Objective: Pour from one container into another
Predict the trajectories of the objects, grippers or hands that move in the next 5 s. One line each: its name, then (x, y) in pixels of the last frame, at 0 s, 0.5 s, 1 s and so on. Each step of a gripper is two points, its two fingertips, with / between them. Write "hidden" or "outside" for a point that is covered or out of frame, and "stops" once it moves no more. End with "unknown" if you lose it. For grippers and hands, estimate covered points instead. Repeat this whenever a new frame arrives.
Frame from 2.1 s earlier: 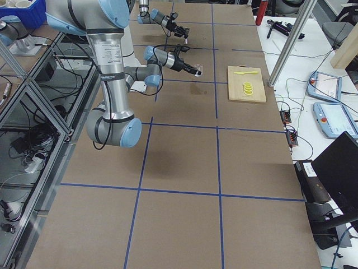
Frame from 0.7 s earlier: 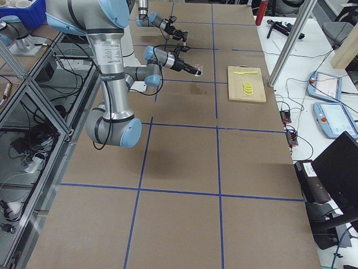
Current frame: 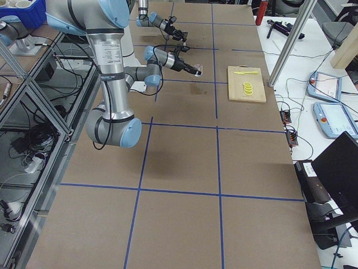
robot's left gripper: (184, 43)/(183, 45) (184, 43)/(183, 45) (184, 43)/(183, 45) (184, 42)/(182, 45) (184, 39)/(181, 45) (185, 37)/(181, 42) (186, 33)/(182, 38) (186, 29)/(182, 33) (191, 27)/(186, 31) (199, 24)/(192, 29) (205, 20)/(198, 25)

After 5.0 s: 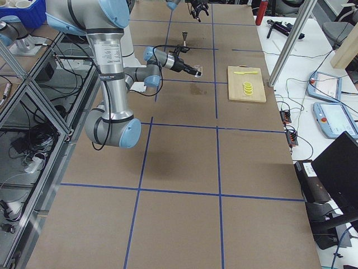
small clear glass: (198, 71) (198, 71) (198, 70) (198, 70) (196, 78) (195, 90) (194, 102) (190, 106) (185, 110) (183, 115) (182, 118)
robot's left gripper: (205, 20)/(198, 25) (211, 7)/(204, 14) outside/(204, 1) outside/(196, 3) stops
robot's right gripper: (198, 72)/(201, 75) (198, 73)/(201, 75) (198, 72)/(201, 74) (198, 71)/(201, 74) (196, 78)/(199, 81) (195, 91)/(197, 96) (195, 102)/(197, 107) (191, 107)/(192, 112) (186, 109)/(187, 115) (184, 116)/(185, 122) (183, 116)/(184, 122)

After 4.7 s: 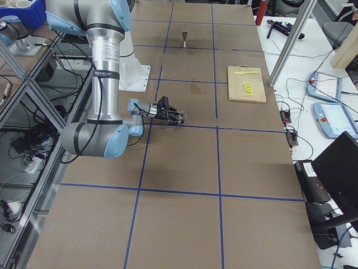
robot's right gripper: (183, 117)/(184, 122) (183, 116)/(184, 121) (181, 112)/(183, 123) (181, 109)/(184, 120) (185, 109)/(187, 119) (192, 106)/(195, 117) (202, 114)/(205, 124) (206, 123)/(210, 136) (205, 138)/(210, 153) (196, 154)/(201, 172) (184, 164)/(185, 183)

